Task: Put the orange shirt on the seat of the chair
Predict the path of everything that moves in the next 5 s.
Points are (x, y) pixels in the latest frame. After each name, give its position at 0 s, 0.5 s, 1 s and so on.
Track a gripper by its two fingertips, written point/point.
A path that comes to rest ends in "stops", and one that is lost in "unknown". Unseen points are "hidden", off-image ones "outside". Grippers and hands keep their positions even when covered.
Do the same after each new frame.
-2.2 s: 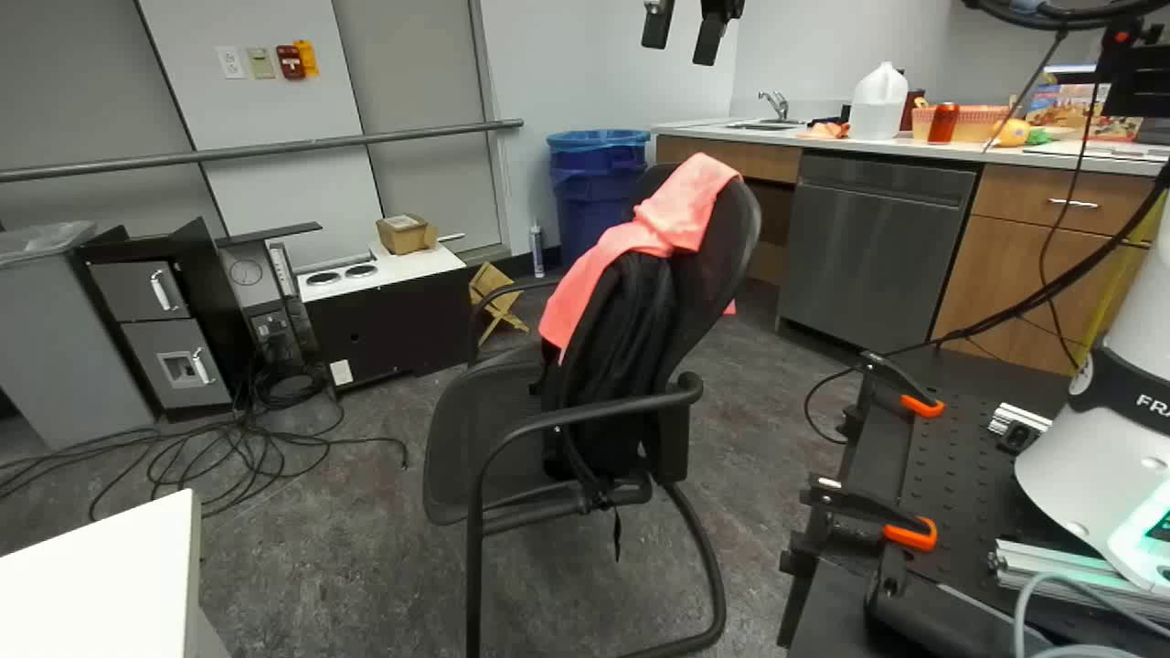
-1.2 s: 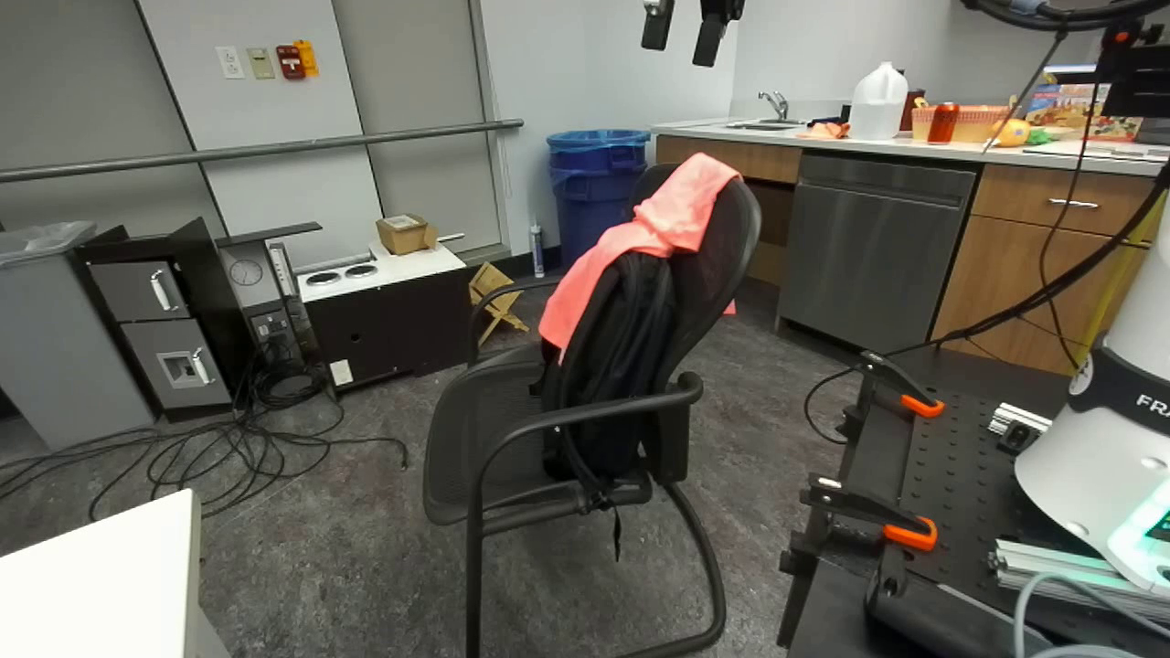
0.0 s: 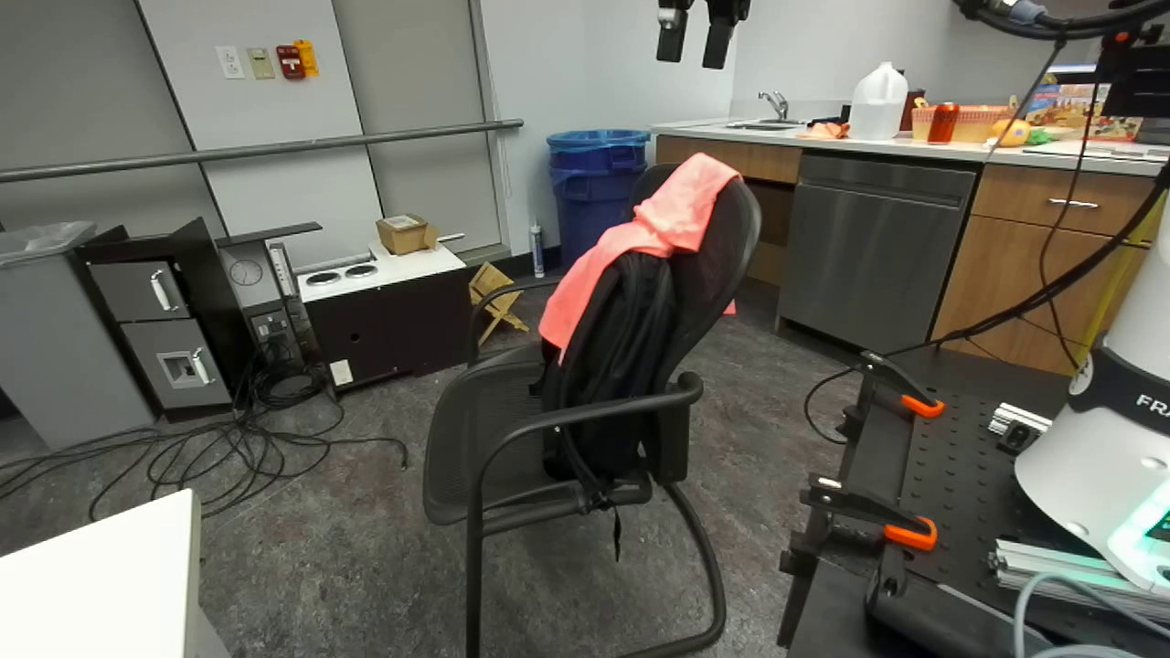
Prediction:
gripper: (711, 66)/(670, 62) (734, 58)/(704, 72) (734, 54)/(706, 71) (733, 56)/(704, 73) (728, 44)/(700, 68) (681, 9)/(648, 38) (657, 14)/(622, 42) (680, 44)/(648, 74) (664, 140)/(633, 172) (656, 169)/(627, 203) (682, 177)/(653, 211)

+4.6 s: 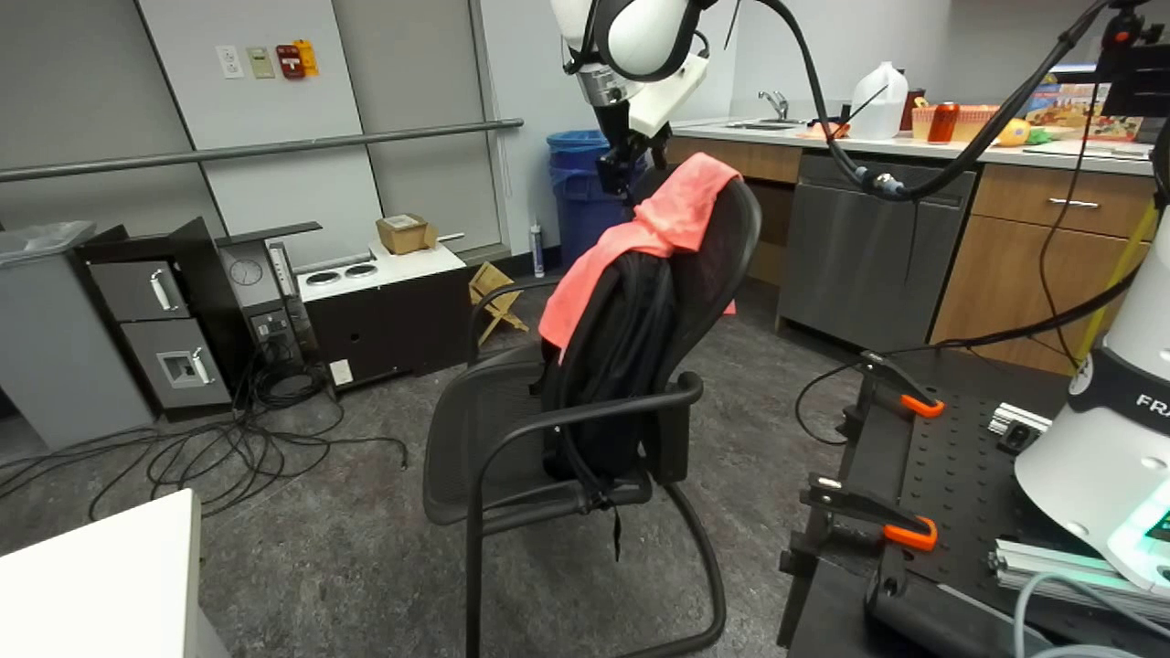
orange shirt: (634, 234) (634, 234) (634, 236) (634, 237) (633, 236) (626, 237) (610, 222) (590, 184) (543, 166) (421, 204) (506, 221)
gripper: (661, 169)/(631, 204) (686, 181)/(658, 215) (697, 200)/(670, 235) (701, 209)/(676, 243) (702, 216)/(690, 232) (695, 217)/(692, 220) (653, 154)/(649, 157) (575, 69)/(570, 71) outside outside (472, 15)/(466, 16)

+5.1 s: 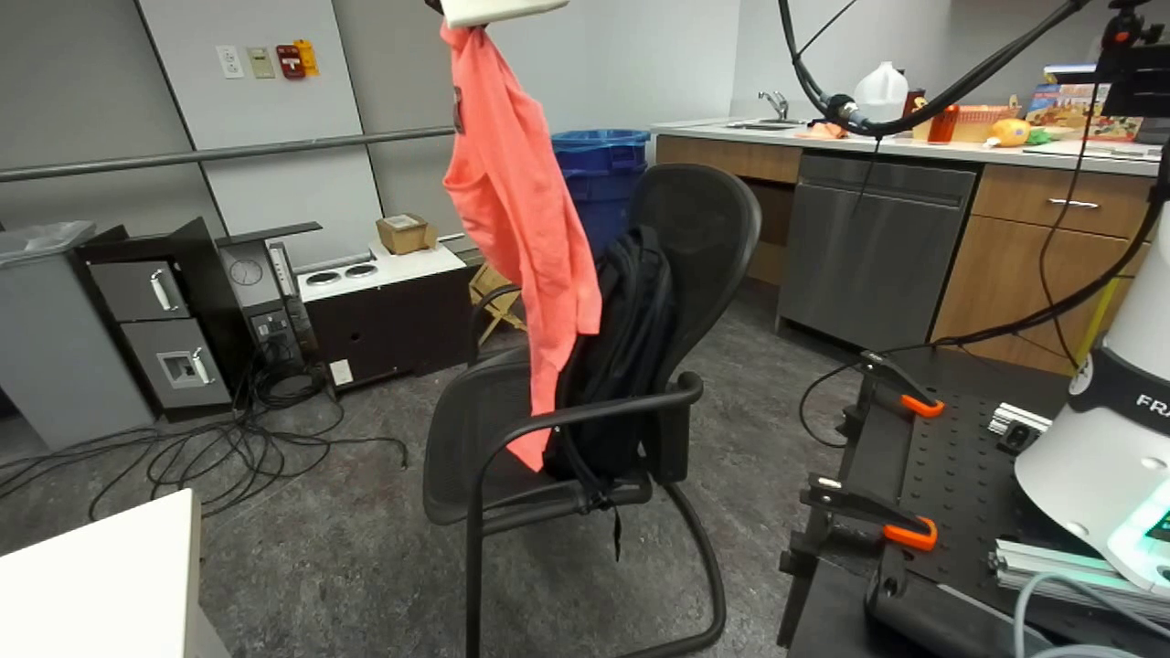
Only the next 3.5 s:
orange shirt: (525, 223) (506, 257) (534, 292) (526, 393) stops
gripper: (477, 26)/(471, 28) (509, 70)/(504, 71) (536, 108)/(518, 111) (574, 124)/(526, 130) (602, 119)/(547, 126) (624, 78)/(567, 83) (631, 71)/(573, 75) (631, 72)/(573, 76)

